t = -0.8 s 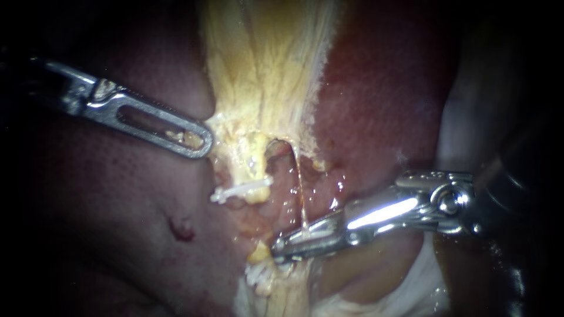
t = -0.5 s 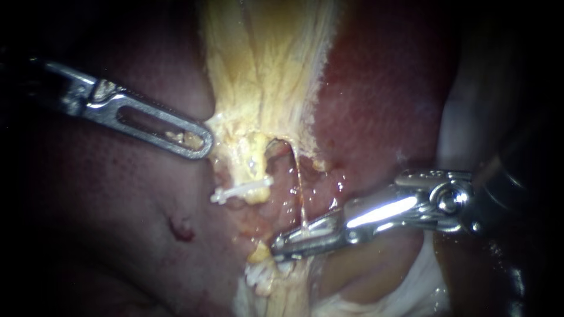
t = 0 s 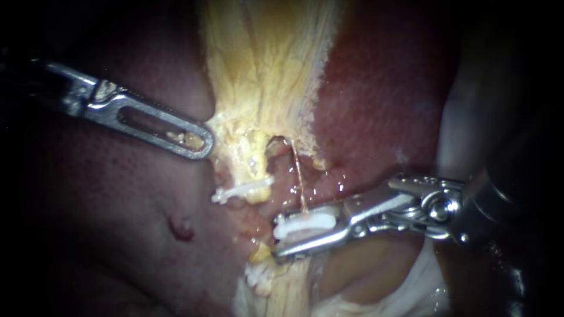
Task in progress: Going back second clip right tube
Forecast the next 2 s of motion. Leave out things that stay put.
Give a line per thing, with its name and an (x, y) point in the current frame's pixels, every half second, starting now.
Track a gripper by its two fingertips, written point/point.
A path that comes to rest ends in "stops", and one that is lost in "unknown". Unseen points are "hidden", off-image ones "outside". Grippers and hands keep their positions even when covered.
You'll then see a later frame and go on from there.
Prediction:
white surgical clip: (305, 224) (293, 217) (293, 217) (296, 216) (300, 216)
white surgical clip: (242, 188) (241, 189) (241, 190) (257, 193) (271, 195)
left gripper: (211, 145)/(208, 150) (211, 145)/(207, 150) (210, 146)/(206, 151) (227, 158)/(223, 162) (251, 158)/(248, 162)
right gripper: (278, 219)/(276, 254) (293, 187)/(279, 229) (328, 170)/(328, 221) (354, 153)/(357, 208) (357, 154)/(360, 209)

